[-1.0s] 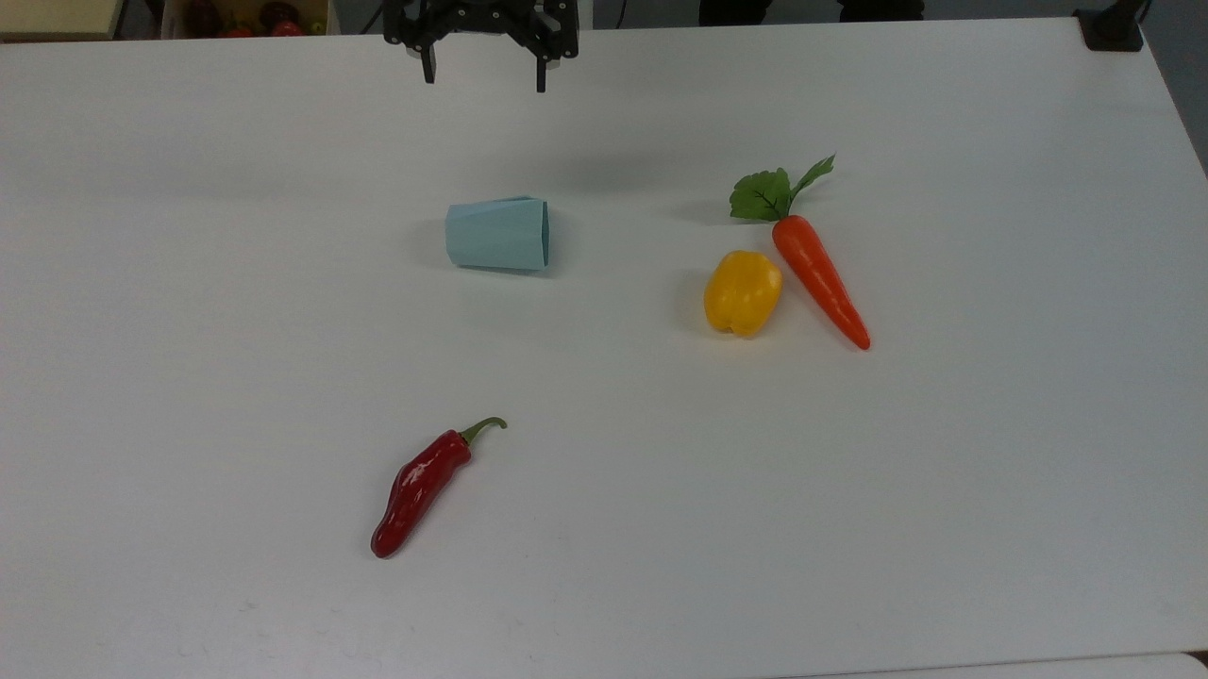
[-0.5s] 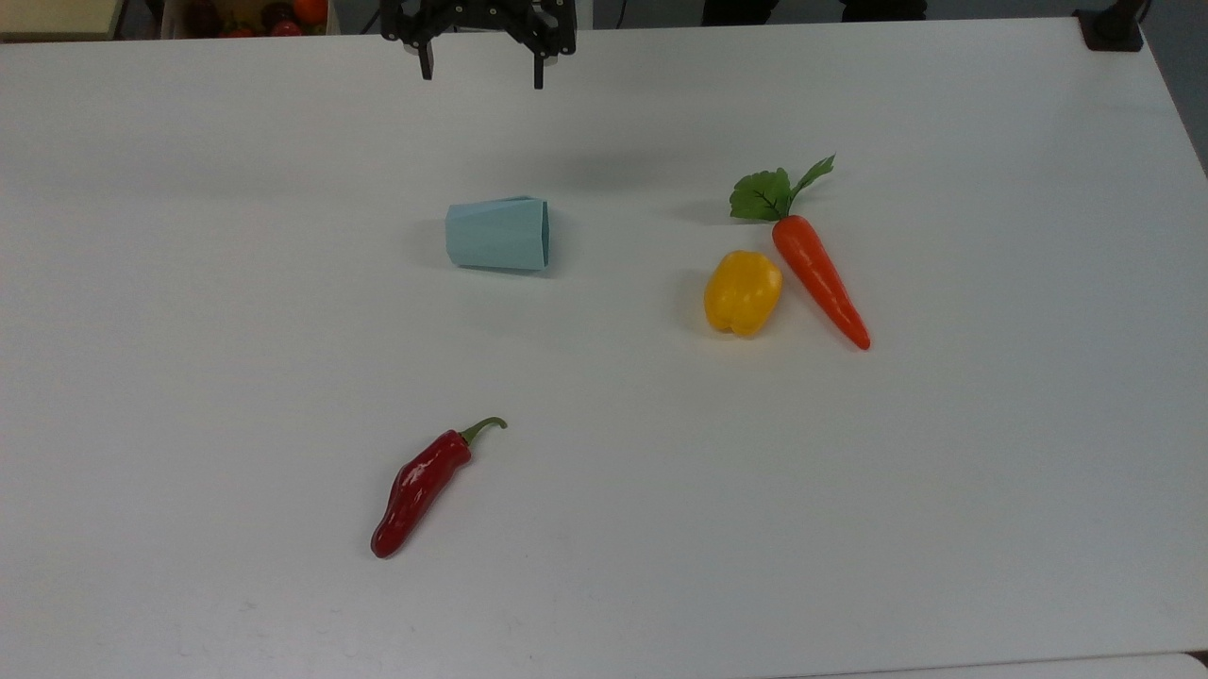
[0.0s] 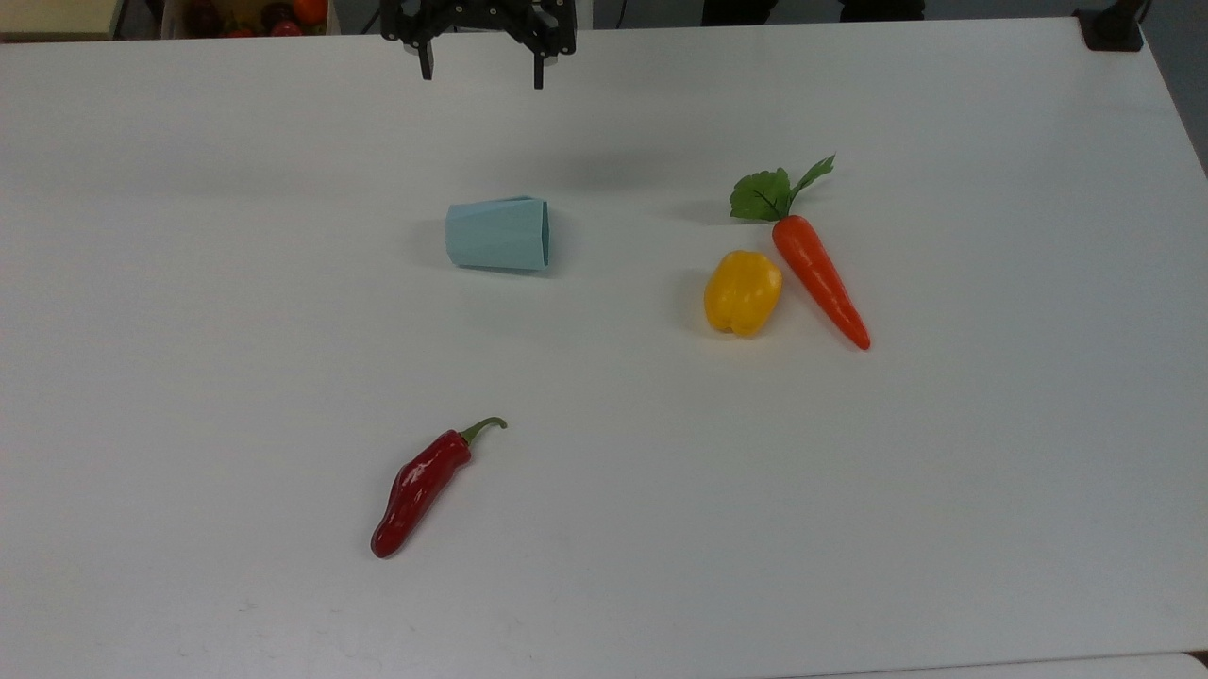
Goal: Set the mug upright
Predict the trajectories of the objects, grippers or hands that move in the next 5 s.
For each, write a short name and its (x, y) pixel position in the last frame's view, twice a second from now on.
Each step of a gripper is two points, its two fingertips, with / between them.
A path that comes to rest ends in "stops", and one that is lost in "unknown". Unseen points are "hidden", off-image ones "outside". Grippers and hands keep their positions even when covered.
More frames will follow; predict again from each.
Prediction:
light blue hexagonal mug: (498, 234) (498, 234) (498, 234) (498, 234) (498, 234) (487, 226) (488, 201) (528, 197) (587, 222) (604, 243) (602, 247)
gripper: (433, 71)/(533, 80) (437, 76)/(536, 84) (479, 120)/(569, 129) (509, 158)/(583, 180) (488, 189)/(539, 217) (481, 191)/(496, 200) (469, 183)/(475, 187) (506, 176)/(515, 179) (571, 222)/(580, 223) (542, 227)/(591, 225) (505, 202)/(594, 202)

